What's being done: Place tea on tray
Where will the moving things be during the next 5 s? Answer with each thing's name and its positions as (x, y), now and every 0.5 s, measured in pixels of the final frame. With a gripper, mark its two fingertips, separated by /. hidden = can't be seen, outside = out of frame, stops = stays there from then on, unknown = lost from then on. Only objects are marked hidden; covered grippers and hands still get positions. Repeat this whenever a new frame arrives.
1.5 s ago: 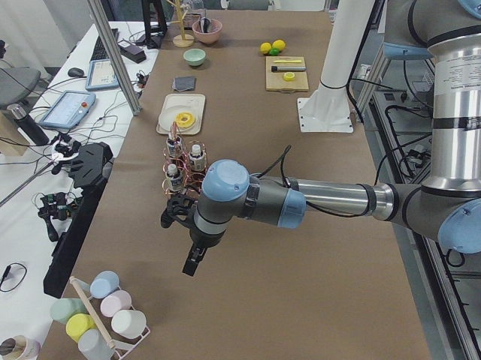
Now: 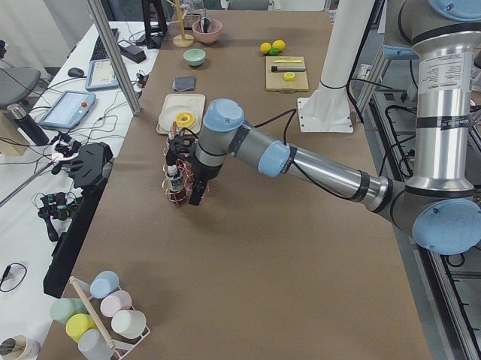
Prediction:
tea bottle with white cap: (198, 164) (198, 164) (198, 164) (198, 164) (198, 164) (198, 164) (198, 164) (197, 161) (195, 153) (193, 144) (198, 132)
robot's left gripper: (193, 206)/(201, 183) (192, 172)/(197, 151) (194, 157)/(198, 139) (189, 157)/(193, 140) (196, 155)/(200, 140) (198, 158)/(202, 144) (197, 157)/(201, 145) (195, 156)/(199, 145) (195, 152)/(197, 146) (190, 140)/(192, 134) (196, 111)/(197, 106)

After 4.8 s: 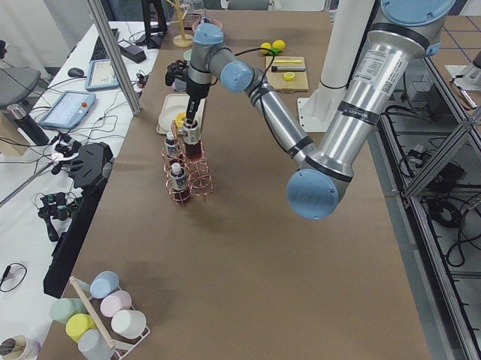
tea bottle with white cap: (192, 139) (207, 122) (222, 109) (238, 102) (250, 97) (250, 99) stops
robot's left gripper: (189, 126)/(191, 120) (212, 96)/(213, 91) (233, 84)/(233, 80) (246, 82)/(246, 78) (249, 83)/(249, 80) (249, 86)/(249, 83) (248, 87)/(248, 82) (239, 89)/(240, 79) (211, 120)/(217, 107) (194, 161)/(204, 143) (186, 195)/(198, 175)
robot's right gripper: outside outside outside outside outside outside outside outside (219, 6)/(218, 1) (223, 34)/(223, 29) (239, 58)/(239, 51)

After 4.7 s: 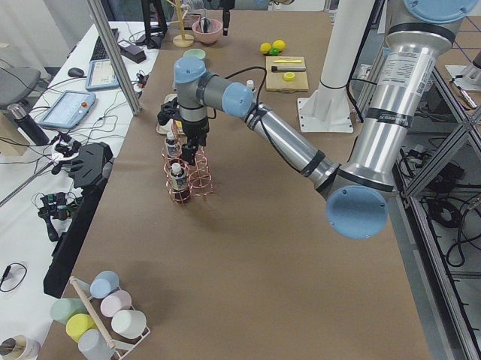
tea bottle with white cap: (250, 101) (250, 101) (250, 101) (250, 101) (246, 99) (240, 95) (233, 91) (213, 87) (186, 83) (184, 85) (182, 86)
robot's left gripper: (190, 175)/(201, 156) (185, 197)/(198, 176) (187, 198)/(199, 177) (189, 197)/(201, 176) (193, 198)/(205, 176) (193, 198)/(205, 177) (193, 199)/(205, 177) (199, 197)/(211, 175) stops
robot's right gripper: (227, 42)/(227, 37) (245, 64)/(244, 56) (252, 80)/(251, 71) (252, 88)/(251, 79) (251, 89)/(250, 82) (250, 88)/(249, 84) (231, 77)/(231, 73) (194, 71)/(195, 67) (181, 71)/(182, 67) (178, 71)/(179, 67) (178, 75)/(179, 71)

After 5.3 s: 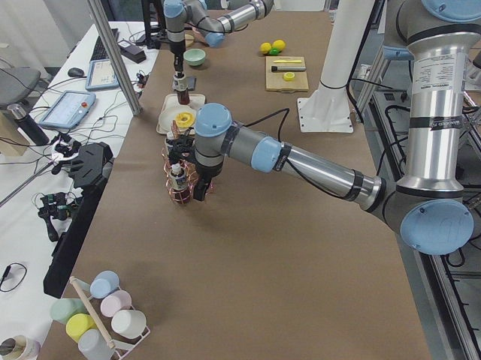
robot's left gripper: (201, 198)/(211, 176) (201, 198)/(212, 176) (200, 198)/(211, 176) (195, 205)/(205, 182) (186, 224)/(197, 200) (187, 237)/(197, 211) (197, 254)/(207, 227) (201, 275)/(212, 247) (204, 277)/(214, 249) (207, 276)/(217, 248) (209, 279)/(219, 250)
robot's right gripper: (180, 77)/(180, 73) (178, 76)/(180, 66) (186, 57)/(188, 48) (201, 20)/(199, 12) outside outside outside outside outside outside outside

